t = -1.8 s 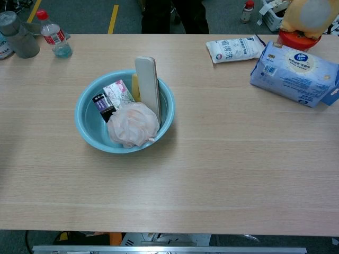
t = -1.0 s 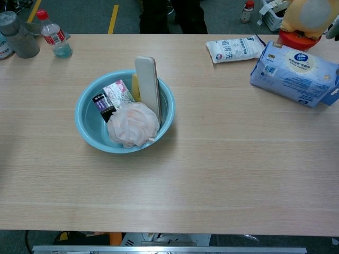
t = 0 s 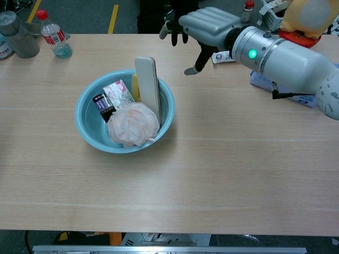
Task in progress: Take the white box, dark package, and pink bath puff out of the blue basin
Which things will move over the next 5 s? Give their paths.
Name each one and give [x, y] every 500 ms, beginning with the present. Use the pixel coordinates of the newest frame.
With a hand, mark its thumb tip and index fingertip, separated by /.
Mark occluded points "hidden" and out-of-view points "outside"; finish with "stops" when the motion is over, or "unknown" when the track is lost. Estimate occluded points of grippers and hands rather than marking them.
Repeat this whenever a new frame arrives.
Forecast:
long white box: [148, 92] [148, 92] [148, 92] [152, 93] [155, 92] [159, 83] [194, 51] [213, 51] [198, 68] [192, 77] [195, 83]
right robot hand: [185, 72]/[161, 38] [155, 75]/[130, 45] [152, 83]/[128, 58] [159, 85]/[139, 64] [163, 86]/[146, 68] [168, 77]/[151, 59] [214, 44]/[200, 21] [229, 45]/[217, 22] [207, 62]/[195, 41] [208, 62]/[191, 29] [234, 56]/[218, 9]

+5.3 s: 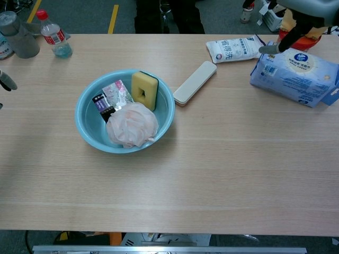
dark package with purple label: [107, 112] [107, 112] [107, 112] [107, 112] [107, 112] [107, 111] [107, 108] [105, 102] [75, 71] [48, 70] [53, 89]
left robot hand: [2, 105]/[16, 88] [48, 98]/[58, 84] [75, 96]/[87, 76] [92, 108]/[109, 82] [97, 113]/[116, 89] [98, 115]/[115, 97] [100, 112]/[113, 98] [97, 105]/[109, 89] [63, 71]/[71, 54] [38, 69]/[45, 52] [43, 85]/[51, 66]
right robot hand: [260, 50]/[250, 0] [282, 58]/[261, 12] [289, 61]/[265, 4] [302, 63]/[274, 9] [309, 64]/[281, 8] [313, 63]/[293, 4] [314, 61]/[295, 2] [315, 59]/[297, 0] [312, 61]/[294, 2] stops

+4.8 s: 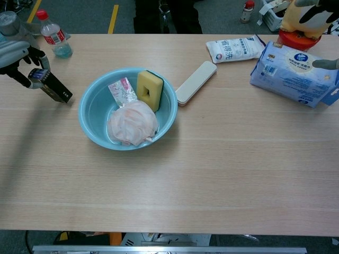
dark package with purple label: [50, 86] [56, 94] stops
pink bath puff: [132, 123] [132, 123] [132, 123] [132, 123] [133, 123] [134, 124] [134, 126] [109, 104] [46, 85] [32, 119] [33, 167]
floral carton: [133, 110] [133, 110] [133, 110] [133, 110] [133, 110] [133, 110] [131, 115] stops
left robot hand: [42, 85]/[48, 71] [43, 86]/[56, 60] [48, 83]/[67, 51] [81, 122]/[111, 88] [102, 135]/[130, 103] [117, 137]/[139, 109] [122, 131]/[132, 112] [93, 108]/[94, 93] [32, 89]/[28, 75] [14, 106]/[26, 87] [15, 92]/[30, 47]
right robot hand: [313, 63]/[295, 3] [312, 64]/[295, 4] [310, 63]/[292, 4] [314, 65]/[296, 5] [318, 67]/[302, 8] [321, 68]/[305, 10] [324, 66]/[308, 7] [320, 65]/[305, 6] [311, 66]/[292, 8] [315, 66]/[299, 6] outside

